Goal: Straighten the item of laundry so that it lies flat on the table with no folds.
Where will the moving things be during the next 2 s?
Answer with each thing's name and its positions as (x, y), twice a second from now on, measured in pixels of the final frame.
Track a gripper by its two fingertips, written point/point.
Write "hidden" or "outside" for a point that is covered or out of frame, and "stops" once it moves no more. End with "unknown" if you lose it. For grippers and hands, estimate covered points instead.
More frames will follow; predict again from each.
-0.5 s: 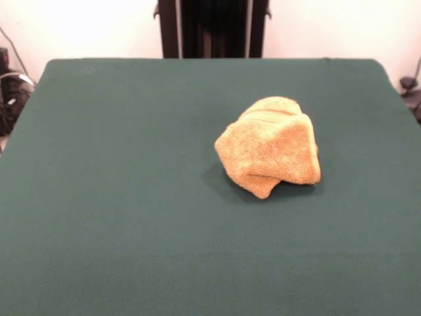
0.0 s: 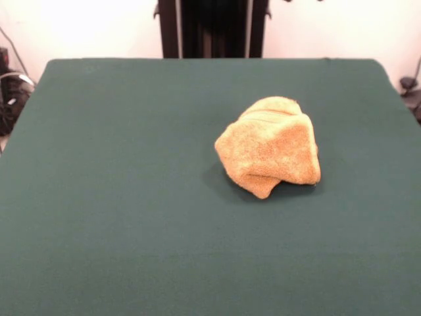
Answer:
gripper: outside (313, 14)/(289, 14) (305, 34)/(282, 35) (299, 40)/(278, 41) (290, 47)/(268, 47)

